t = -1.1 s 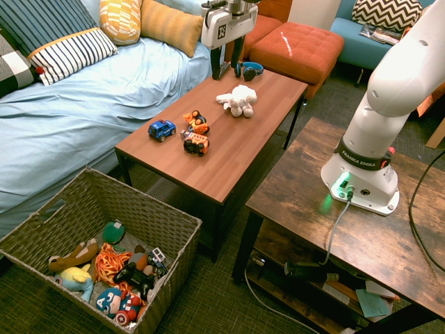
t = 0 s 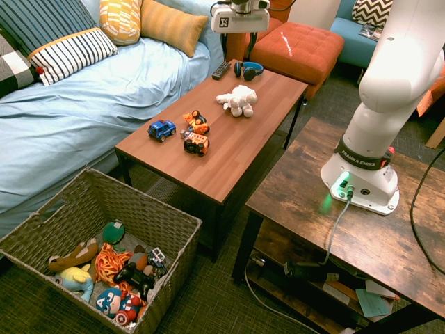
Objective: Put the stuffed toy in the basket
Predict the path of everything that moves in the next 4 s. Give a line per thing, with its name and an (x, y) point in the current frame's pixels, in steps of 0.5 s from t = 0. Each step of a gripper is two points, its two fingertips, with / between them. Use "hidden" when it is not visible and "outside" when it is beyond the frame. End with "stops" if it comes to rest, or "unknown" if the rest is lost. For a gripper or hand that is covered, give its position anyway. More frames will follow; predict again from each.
white stuffed animal: (238, 101) (238, 101) (238, 101) (239, 101) (240, 100) (242, 96) (240, 78) (214, 71) (195, 78)
gripper: (244, 55)/(225, 56) (252, 68)/(232, 67) (249, 90)/(231, 89) (251, 97)/(233, 97) (250, 98)/(235, 98) (248, 96)/(240, 96) (244, 73)/(241, 73) (211, 64)/(208, 64) (177, 79)/(173, 81)

